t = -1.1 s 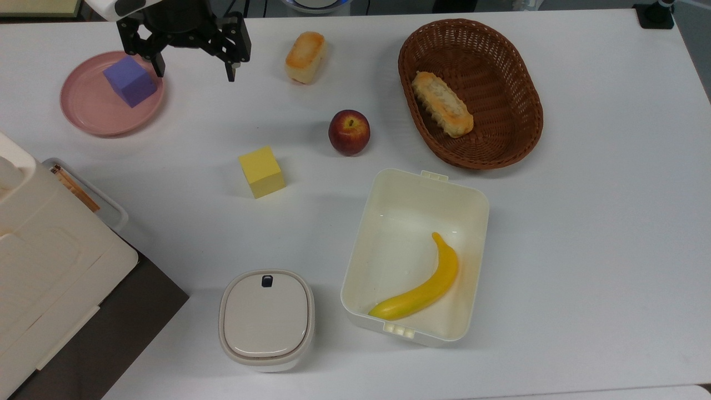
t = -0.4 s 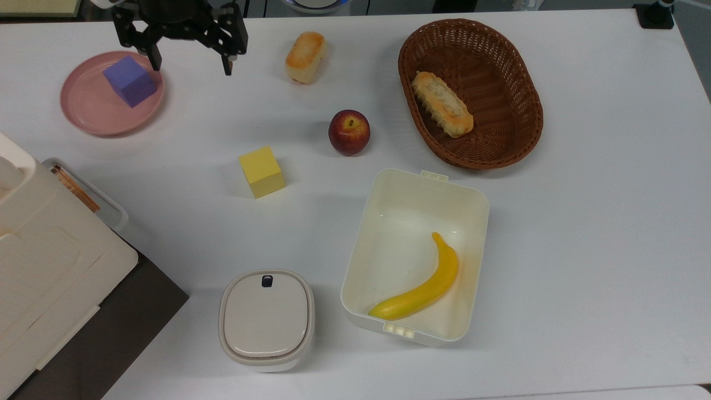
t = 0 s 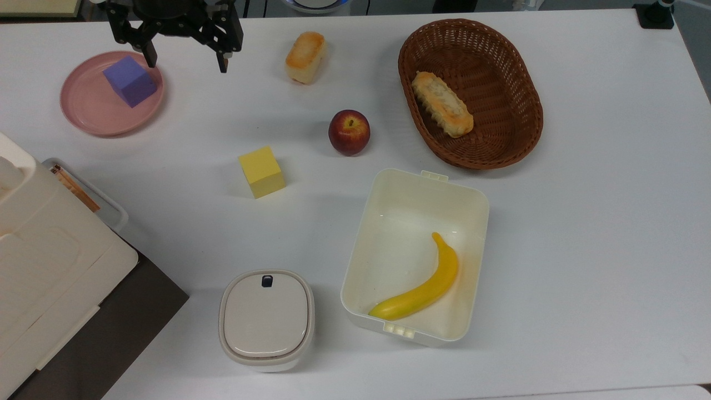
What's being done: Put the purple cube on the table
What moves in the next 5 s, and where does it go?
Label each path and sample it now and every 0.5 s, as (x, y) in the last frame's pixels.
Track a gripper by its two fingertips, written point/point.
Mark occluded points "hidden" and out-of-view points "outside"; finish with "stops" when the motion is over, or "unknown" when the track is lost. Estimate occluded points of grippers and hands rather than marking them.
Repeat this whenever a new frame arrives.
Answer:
purple cube: (131, 81) (131, 81) (131, 81) (131, 81) (131, 81) (131, 81) (131, 81) (131, 81) (130, 80) (121, 76) (184, 108)
gripper: (156, 62)/(221, 67) (154, 62)/(219, 67) (147, 52)/(211, 54) (107, 41)/(164, 31) (92, 52)/(143, 40) (84, 63)/(130, 47) (95, 76)/(137, 57) (107, 84)/(147, 65) (110, 80)/(135, 68) (96, 73)/(123, 61) (161, 102)/(189, 89)

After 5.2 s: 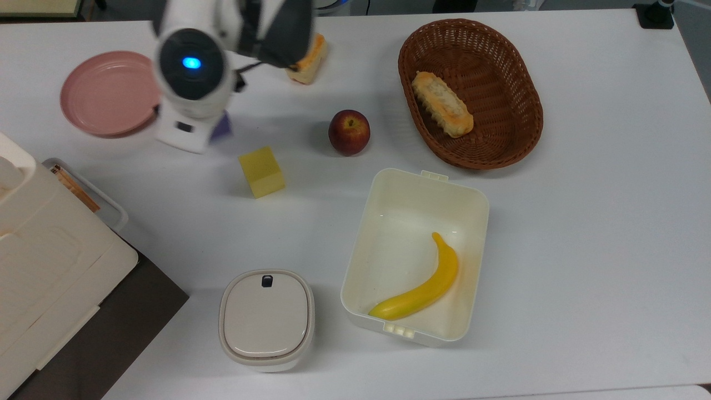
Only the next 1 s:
purple cube: (208, 120) (216, 161) (214, 164)
gripper: (182, 112)/(220, 95) (216, 118)/(265, 99) (221, 82)/(281, 82)

